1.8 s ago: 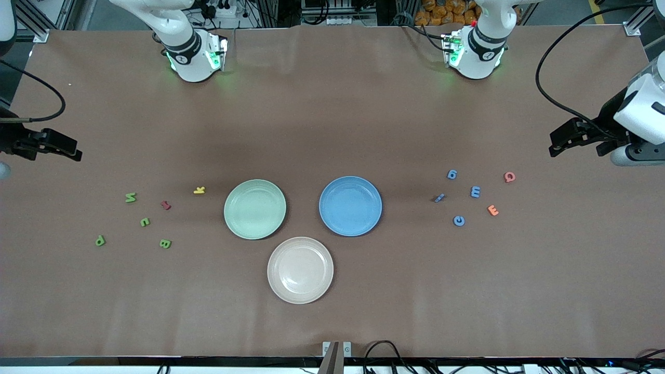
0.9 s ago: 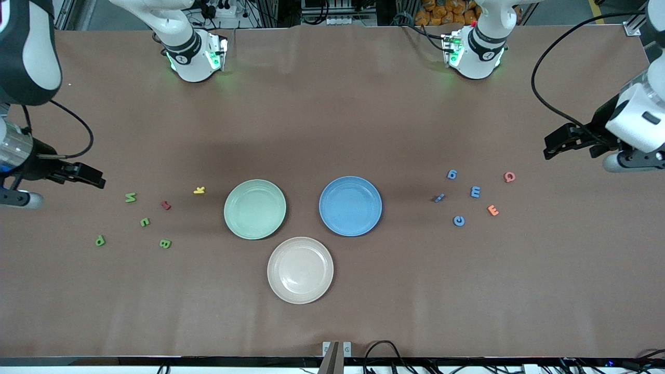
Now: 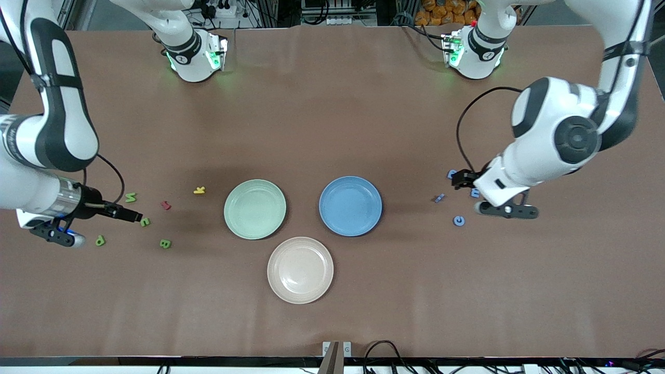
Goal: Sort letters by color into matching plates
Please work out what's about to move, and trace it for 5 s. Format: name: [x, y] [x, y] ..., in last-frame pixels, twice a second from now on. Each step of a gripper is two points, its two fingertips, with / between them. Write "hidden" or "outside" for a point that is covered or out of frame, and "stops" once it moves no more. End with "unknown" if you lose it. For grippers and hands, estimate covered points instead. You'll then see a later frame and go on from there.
green letter B: [165, 244] [165, 244] [165, 244] [165, 244] hidden hidden [165, 244] [165, 244] [166, 241] [173, 235] [199, 224]
robot's left gripper: [458, 186]/[492, 190] [440, 187]/[471, 192] [432, 183]/[460, 192] [428, 183]/[454, 196] [420, 196]/[443, 212] [426, 207]/[449, 223] [429, 197]/[452, 212] [431, 197]/[451, 211] [438, 200]/[443, 202] [438, 197]/[441, 198] [427, 207]/[430, 208]
robot's right gripper: [114, 208]/[139, 217] [130, 221]/[153, 233] [135, 238]/[158, 250] [142, 241]/[163, 254] [152, 237]/[173, 249] [156, 237]/[176, 248] [160, 240]/[168, 244] [160, 240]/[168, 244] [157, 239]/[166, 242] [161, 237]/[171, 238] [193, 228]/[204, 228]

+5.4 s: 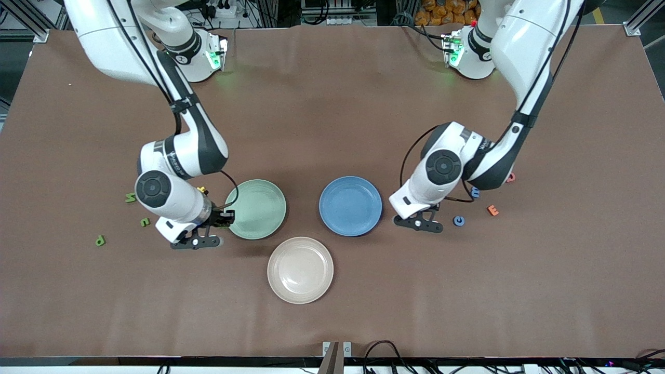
green letter B: [226, 218] [245, 215] [251, 218] stops
robot's left gripper: [408, 209]/[411, 209] [378, 208]/[382, 208] [356, 210]/[359, 210] [352, 208]/[371, 209] [394, 217]/[423, 221] [451, 224]/[480, 229] [452, 217]/[479, 221] [455, 218]/[484, 220] [447, 221]/[474, 223] [445, 220]/[472, 219] [445, 220]/[472, 218]
robot's right gripper: [218, 224]/[228, 223] [245, 215]/[256, 213] [240, 215]/[260, 211] [218, 215]/[247, 211] [170, 224]/[200, 220] [134, 228]/[164, 222] [117, 222]/[145, 214] [117, 225]/[145, 217] [124, 227]/[151, 219] [130, 228]/[151, 221] [133, 227]/[151, 222]

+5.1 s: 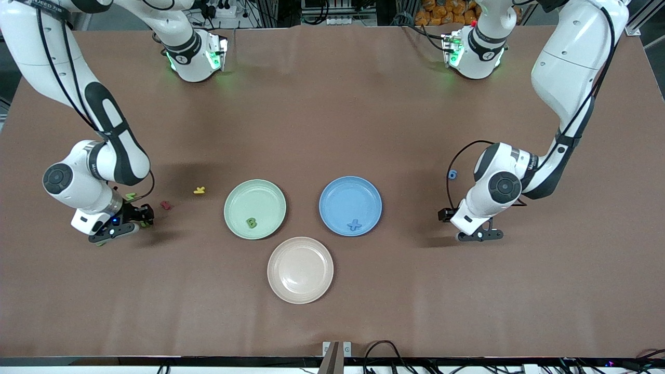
small green letter: [144, 222] [144, 222] [144, 222] [143, 222] hidden hidden hidden [244, 206] [253, 209] stops
robot's left gripper: [445, 220]/[471, 218] [454, 221]/[465, 220] [450, 225]/[460, 224] [423, 226]/[433, 225] [387, 216]/[398, 215] [348, 195]/[359, 195] [336, 189]/[357, 188] [367, 203]/[395, 202] [391, 204]/[419, 205] [417, 198]/[445, 202] [429, 187]/[455, 196]
robot's right gripper: [134, 227]/[151, 222] [139, 227]/[148, 224] [140, 226]/[148, 224] [138, 228]/[146, 225] [133, 225]/[141, 224] [154, 223]/[162, 223] [189, 219]/[197, 220] [222, 210]/[230, 211] [240, 202]/[251, 205] [224, 202]/[251, 207] [184, 215]/[212, 216]

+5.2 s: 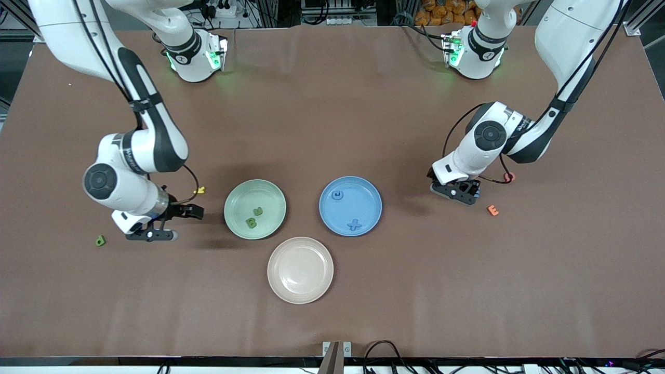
robot's left gripper: [434, 183]/[459, 193] [438, 175]/[462, 186] [441, 173]/[466, 183] [444, 172]/[468, 181] [443, 173]/[457, 177] [442, 171]/[450, 173] [432, 180]/[440, 181] [403, 184]/[410, 185] [366, 189]/[374, 190] [349, 199]/[357, 200] [346, 206]/[361, 206]
robot's right gripper: [172, 216]/[200, 216] [134, 216]/[161, 217] [104, 212]/[130, 216] [96, 210]/[121, 216] [103, 208]/[128, 212] [107, 208]/[134, 204] [117, 205]/[143, 198] [116, 200]/[141, 192] [122, 200]/[138, 194] [126, 199]/[136, 196] [124, 200]/[134, 197]

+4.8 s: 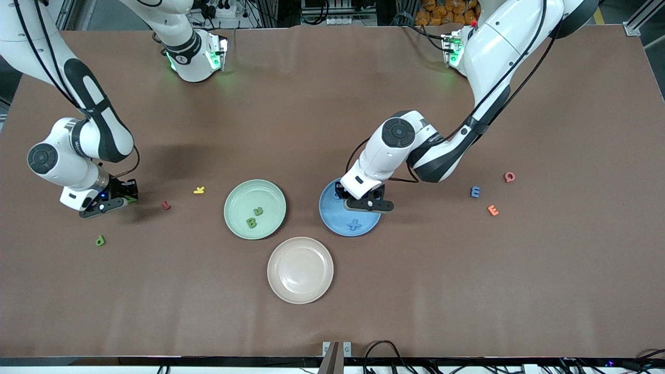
green letter N: [132, 198] [133, 200] [134, 202] [149, 204] [173, 208] [198, 209] [222, 211] [247, 212] stops
robot's left gripper: [345, 202]/[353, 203] [362, 210]/[390, 211] [400, 221]/[428, 221] [447, 215]/[476, 217] [456, 197]/[484, 202] [463, 191]/[490, 196] [468, 192]/[495, 196] [469, 192]/[486, 195] [471, 194]/[480, 195] [449, 204]/[458, 205] [403, 203]/[413, 203]
robot's right gripper: [125, 199]/[135, 196] [120, 200]/[130, 197] [122, 201]/[132, 199] [143, 205]/[153, 205] [168, 206]/[178, 208] [199, 206]/[209, 208] [232, 208]/[241, 210] [231, 205]/[249, 210] [209, 206]/[235, 211] [158, 217]/[185, 221] [116, 220]/[142, 223]

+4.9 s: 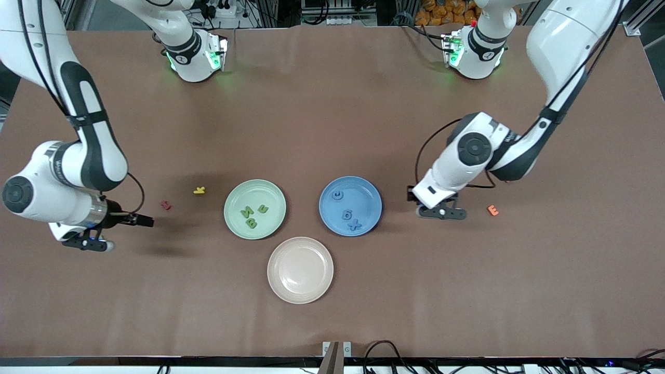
robot's left gripper: [416, 203]/[425, 204] [377, 199]/[386, 199] [350, 189]/[359, 189] [346, 190]/[366, 191] [387, 218]/[417, 216] [454, 228]/[487, 223] [495, 227]/[528, 221] [524, 206]/[559, 200] [552, 160]/[595, 158] [565, 131]/[609, 131] [568, 133]/[611, 133]
robot's right gripper: [125, 219]/[151, 223] [87, 221]/[114, 223] [78, 230]/[106, 231] [79, 232]/[106, 232] [76, 238]/[103, 238] [80, 243]/[107, 244] [81, 245]/[107, 246] [86, 245]/[107, 245] [89, 242]/[109, 242] [92, 241]/[109, 241] [96, 241]/[107, 241]

